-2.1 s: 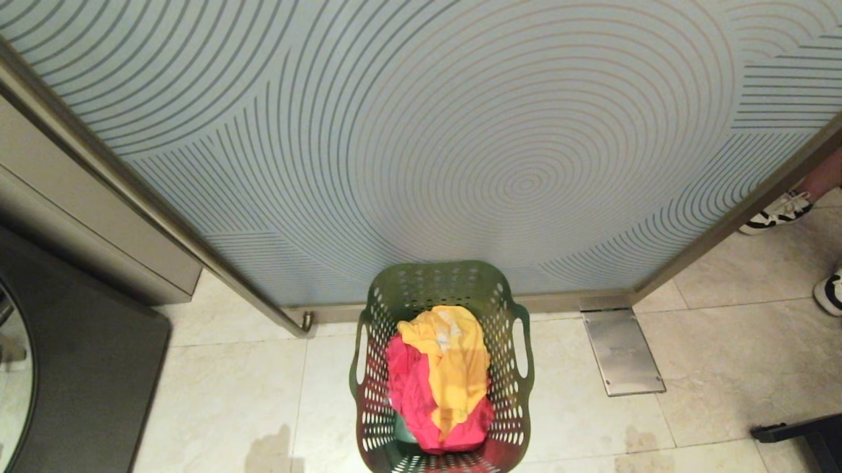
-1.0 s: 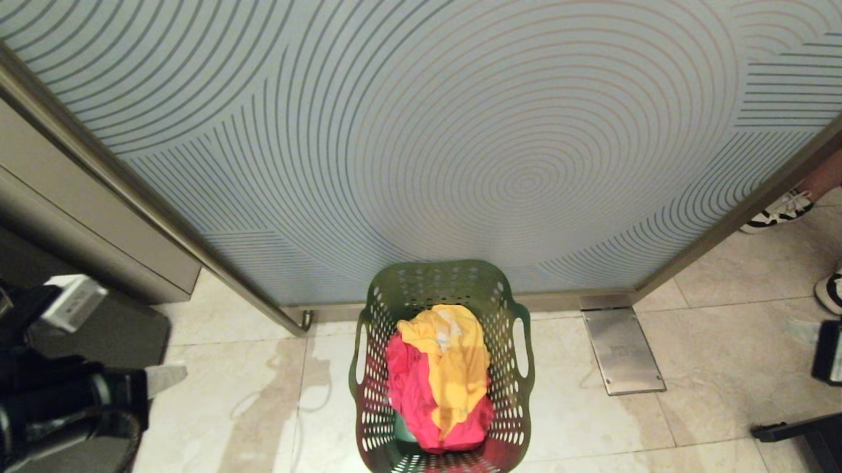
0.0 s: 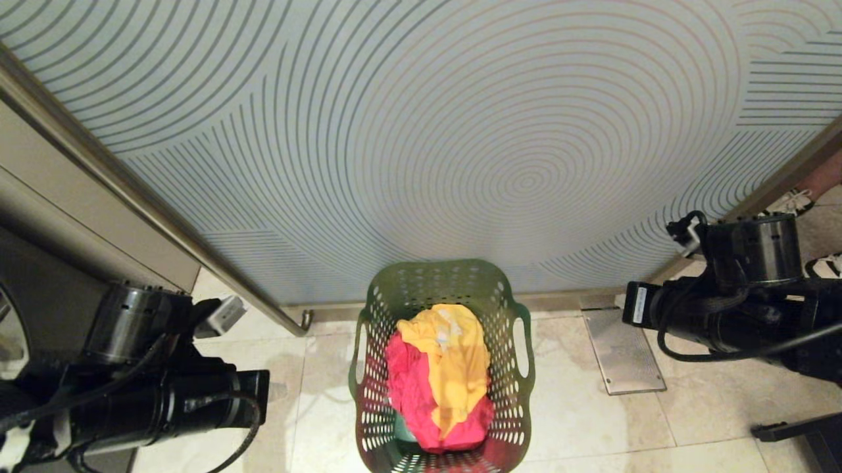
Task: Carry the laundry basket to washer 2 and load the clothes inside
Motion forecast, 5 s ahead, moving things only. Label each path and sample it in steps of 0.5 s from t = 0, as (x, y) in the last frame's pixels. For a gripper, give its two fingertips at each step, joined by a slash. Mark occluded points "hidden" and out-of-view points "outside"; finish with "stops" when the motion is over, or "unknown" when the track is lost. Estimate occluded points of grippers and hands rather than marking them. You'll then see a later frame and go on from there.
robot's left gripper: (282, 390)/(284, 390) (300, 381)/(335, 380) (311, 357)/(361, 355) (318, 362)/(368, 360) (324, 365)/(372, 363) (331, 370)/(378, 369) (351, 380)/(396, 377) (367, 394)/(412, 388) (378, 404)/(423, 398) (380, 407)/(425, 401) (379, 411)/(425, 405)
robot's right gripper: (622, 298)/(624, 298) (588, 304)/(590, 304) (562, 301)/(565, 302) (544, 308)/(546, 308) (534, 327)/(536, 328) (534, 342)/(536, 342) (523, 334)/(525, 334) (514, 341)/(516, 341) (520, 357)/(521, 357) (529, 357)/(562, 358) (520, 352)/(566, 355)

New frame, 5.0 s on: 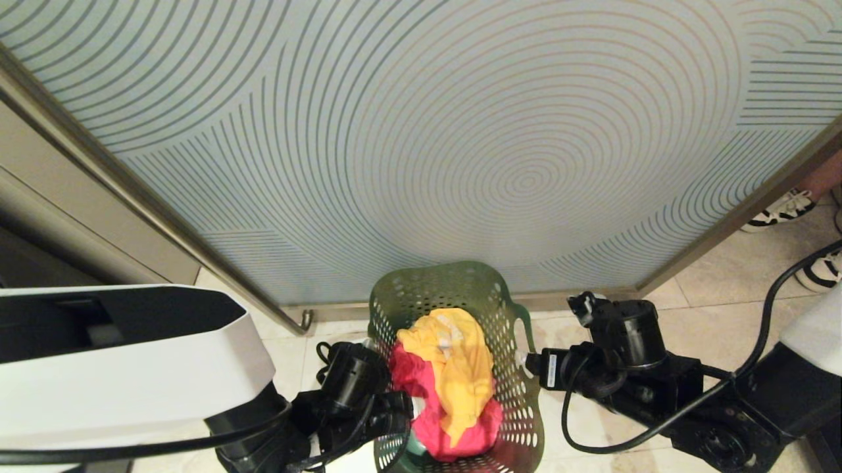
green perforated laundry basket: (454, 372) (456, 372) (461, 372) (464, 372) (464, 372) (465, 372) (467, 372) stops
robot's left gripper: (379, 411)/(425, 405) (384, 408)/(430, 403) (392, 409)/(438, 405) (392, 412)/(438, 408) (397, 414)/(443, 412) (399, 412)/(445, 409) (403, 411)/(450, 409) (407, 399)/(453, 398) (403, 388)/(450, 388) (413, 386)/(444, 386) (434, 389)/(439, 389)
robot's right gripper: (520, 352)/(566, 355) (508, 342)/(556, 344) (492, 337)/(537, 337) (478, 347)/(520, 340) (479, 355)/(521, 348) (479, 356)/(521, 348) (479, 355)/(521, 348) (479, 354)/(521, 346) (479, 356)/(521, 349) (484, 357)/(516, 351) (497, 351)/(502, 350)

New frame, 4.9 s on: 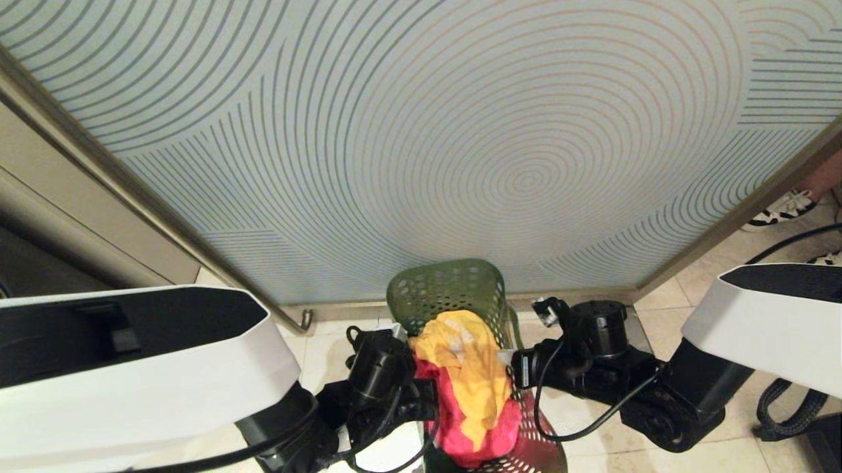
robot's left gripper: (431, 390)/(436, 390) (444, 382)/(449, 381) (442, 384)/(447, 385) (438, 384)/(444, 384) (437, 383)/(442, 383) (438, 386)/(444, 386) (442, 386)/(448, 386) stops
robot's right gripper: (496, 353)/(504, 352) (496, 340)/(501, 340) (500, 338)/(506, 337) (499, 327)/(504, 326) (497, 319)/(503, 317) (497, 316)/(503, 315) (496, 313)/(502, 311) (495, 313)/(501, 312) (493, 318)/(498, 317) (493, 320)/(499, 319) (488, 316)/(494, 315)

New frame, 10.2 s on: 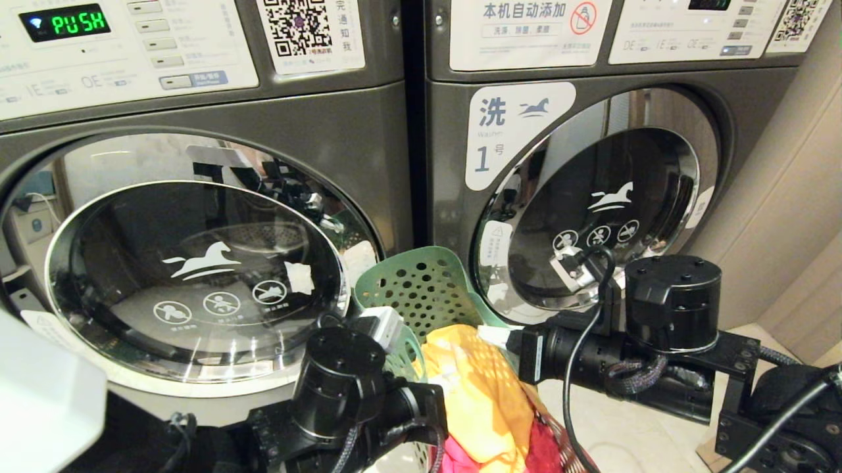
green perforated laundry basket: (470, 394) (470, 392) (468, 394) (476, 390) (484, 386) (493, 386) (501, 385) (510, 384) (519, 378) (517, 371) (512, 364)
robot's left gripper: (447, 384)/(452, 385) (446, 385)/(452, 385) (446, 385)/(452, 386) (452, 381)/(458, 381) (464, 363)/(469, 363) (480, 349)/(486, 350) (485, 357)/(490, 357) (490, 360)/(495, 361) (501, 359)/(506, 360) (501, 360)/(506, 361) (496, 365)/(501, 366)
robot's right gripper: (479, 328)/(484, 327) (479, 327)/(484, 327) (480, 329)/(484, 328) (482, 326)/(487, 326) (494, 321)/(499, 320) (516, 309)/(520, 308) (522, 306)/(526, 306) (526, 314)/(530, 314) (541, 316)/(544, 316) (538, 316)/(542, 316) (534, 324)/(538, 324)

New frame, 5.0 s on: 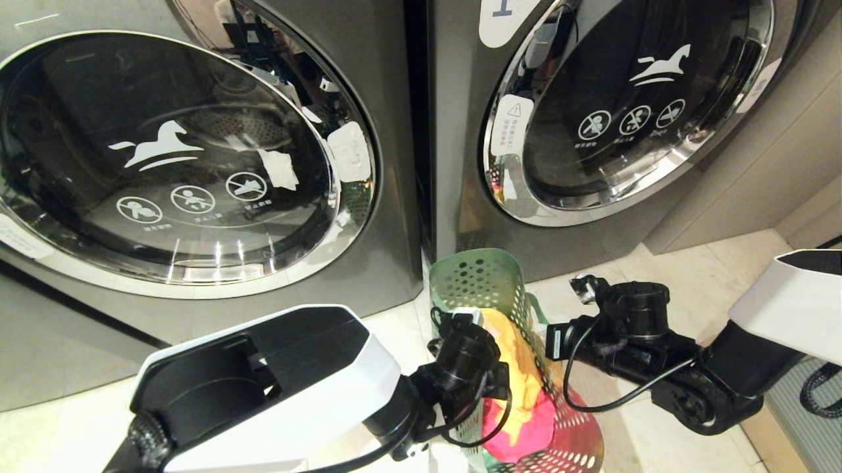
robot's left gripper: (496, 365)/(501, 366) (495, 365)/(499, 366) (491, 363)/(504, 365) (476, 357)/(514, 362) (465, 347)/(513, 352) (440, 353)/(490, 358) (433, 353)/(476, 356) (437, 326)/(439, 326) (289, 295)/(291, 295) (165, 376)/(168, 376) outside
robot's right gripper: (534, 324)/(538, 324) (533, 330)/(536, 330) (535, 333)/(539, 332) (524, 331)/(551, 327) (530, 333)/(571, 329) (541, 345)/(589, 339) (560, 342)/(602, 338) (605, 325)/(607, 325) (705, 330)/(708, 329) (807, 404)/(811, 404) outside

